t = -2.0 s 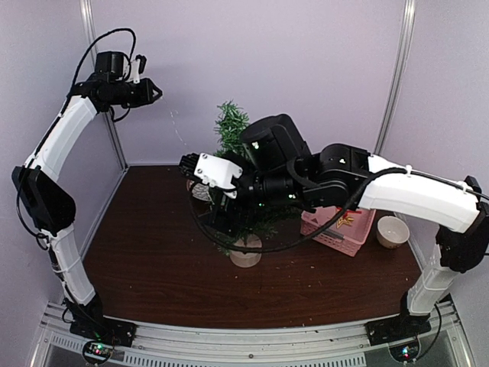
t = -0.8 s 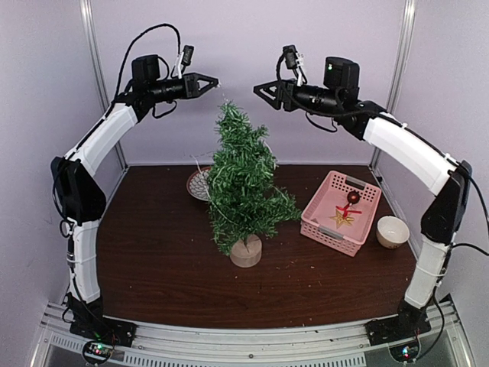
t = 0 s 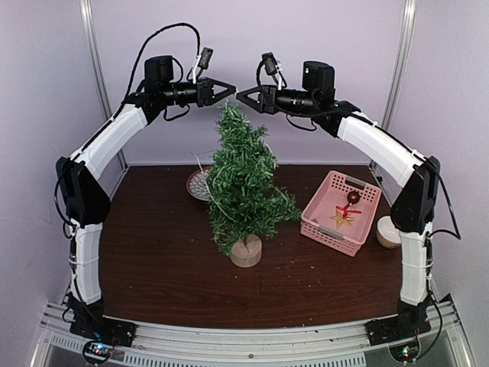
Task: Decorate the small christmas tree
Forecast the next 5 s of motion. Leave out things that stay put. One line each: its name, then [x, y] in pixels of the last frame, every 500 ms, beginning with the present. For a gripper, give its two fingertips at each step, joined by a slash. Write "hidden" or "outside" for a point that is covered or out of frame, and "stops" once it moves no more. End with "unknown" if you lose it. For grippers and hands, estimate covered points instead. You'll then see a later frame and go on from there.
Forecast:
thin wire string lights: [225, 165] [225, 165] [226, 168] [230, 170] [232, 171] [233, 171] [235, 171] [238, 170] [240, 170] [240, 172] [240, 174]
robot's left gripper: [234, 91]/[235, 92] [237, 90]/[239, 92] [227, 90]/[234, 92] [179, 110]/[189, 108] [185, 140]/[197, 144] [194, 158]/[199, 160] [199, 162]/[199, 162] [203, 167]/[204, 167] [202, 168]/[206, 168] stops
robot's right gripper: [238, 97]/[243, 96] [237, 106]/[238, 106] [239, 105]/[239, 105] [249, 119]/[249, 119] [253, 118]/[253, 118] [258, 122]/[258, 122] [269, 111]/[269, 111] [280, 124]/[280, 124] [292, 135]/[292, 135] [282, 166]/[282, 166] [271, 183]/[271, 182]

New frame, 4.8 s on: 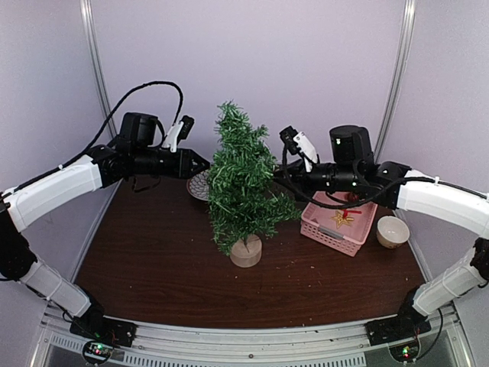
robot's left gripper: [203, 166]/[209, 166] [204, 166]/[210, 167] [201, 164]/[212, 166] [177, 156]/[196, 158] [172, 182]/[191, 182] [173, 182]/[192, 182] [173, 183]/[192, 183] [174, 182]/[193, 182] [177, 181]/[195, 181] [177, 180]/[195, 180] [178, 175]/[196, 175]
robot's right gripper: [273, 177]/[273, 177] [269, 200]/[273, 195] [277, 196]/[287, 186] [298, 178]/[314, 166] [325, 184]/[342, 179] [330, 208]/[344, 205] [316, 226]/[325, 224] [338, 210]/[347, 208] [348, 219]/[360, 216] [338, 227]/[350, 226] [327, 217]/[336, 217]

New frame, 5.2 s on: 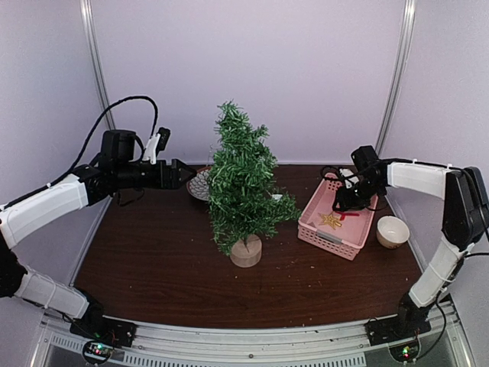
gold star tree topper: [331, 219] [331, 219] [330, 219] [328, 214] [334, 190] [337, 156] [310, 139] [283, 136] [261, 142] [257, 138] [232, 113]
robot's left gripper: [178, 174]/[196, 174] [178, 173]/[196, 174] [178, 173]/[196, 173] [178, 173]/[196, 173] [177, 172]/[195, 172] [160, 147]/[178, 147] [172, 123]/[182, 135] [218, 124]/[230, 151] [239, 135]/[257, 155] [250, 135]/[259, 142] [234, 122]/[234, 122]
robot's right gripper: [334, 209]/[342, 209] [339, 225]/[346, 223] [335, 228]/[343, 225] [334, 226]/[337, 225] [339, 209]/[341, 209] [343, 169]/[345, 169] [312, 159]/[314, 157] [292, 159]/[294, 155] [276, 162]/[279, 158] [270, 160]/[273, 155] [269, 173]/[293, 144]

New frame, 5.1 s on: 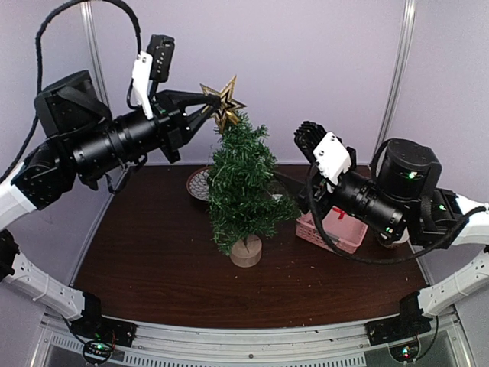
gold star tree topper: [224, 104] [194, 90] [188, 93] [196, 99] [200, 94] [208, 92] [214, 91] [210, 88] [215, 92] [219, 94] [220, 94]
robot's left gripper: [219, 100]/[219, 100] [163, 65]/[163, 65] [190, 92]/[190, 92] [190, 95]/[190, 95] [193, 88]/[193, 88] [202, 89]/[202, 89] [210, 91]/[210, 91] [206, 88]/[206, 88] [210, 90]/[210, 90] [218, 94]/[218, 94] [216, 93]/[216, 93]
robot's right gripper: [276, 173]/[299, 144] [286, 159]/[305, 141] [252, 142]/[267, 124] [237, 138]/[247, 118] [231, 130]/[241, 111] [227, 125]/[233, 112] [227, 117]/[229, 113] [226, 116]/[228, 113] [226, 116]/[228, 113] [226, 115]/[227, 113] [221, 128]/[231, 111]

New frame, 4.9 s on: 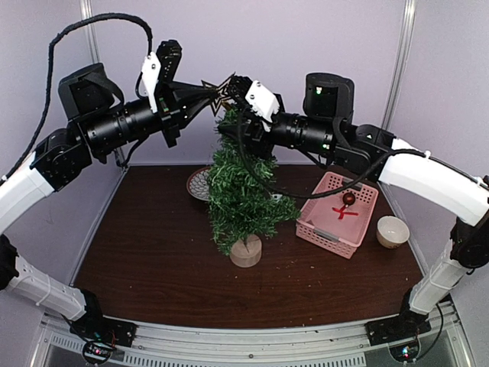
robot's left gripper: [216, 93]/[216, 93] [214, 92]/[214, 93] [219, 95]/[219, 95] [219, 95]/[219, 95] [212, 90]/[221, 104] [195, 90]/[217, 120] [149, 125]/[173, 135] [145, 152]/[169, 152] stops
robot's right gripper: [221, 127]/[230, 109] [227, 121]/[229, 117] [227, 120]/[227, 119] [225, 121]/[227, 119] [223, 124]/[234, 106] [228, 146]/[247, 111] [289, 150]/[311, 126] [340, 171]/[359, 169] [346, 188]/[363, 186] [343, 196]/[359, 194] [344, 194]/[359, 193]

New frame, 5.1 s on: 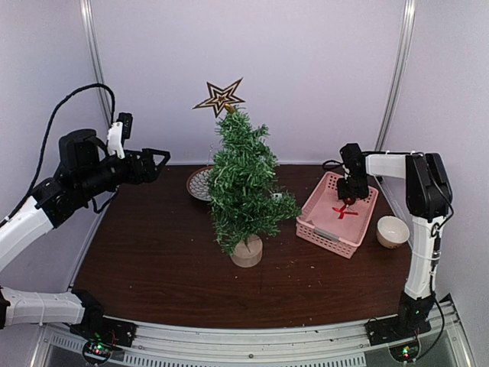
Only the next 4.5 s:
dark red bauble: [349, 199] [347, 196] [333, 165] [313, 135] [292, 139] [278, 145] [276, 144] [278, 141] [278, 139] [271, 137]
robot's left gripper: [145, 155]/[169, 155] [143, 155]/[167, 155] [150, 156]/[171, 159] [181, 174]/[193, 194] [212, 192]/[220, 209] [238, 185]/[244, 199] [249, 169]/[257, 184] [263, 171]/[268, 180] [263, 180]/[265, 186] [260, 179]/[263, 184]
robot's right gripper: [343, 197]/[359, 196] [343, 198]/[354, 197] [329, 160]/[341, 160] [313, 129]/[324, 130] [284, 139]/[294, 138] [274, 143]/[284, 141] [271, 144]/[281, 140] [272, 142]/[283, 138] [273, 139]/[284, 135] [264, 137]/[275, 134]

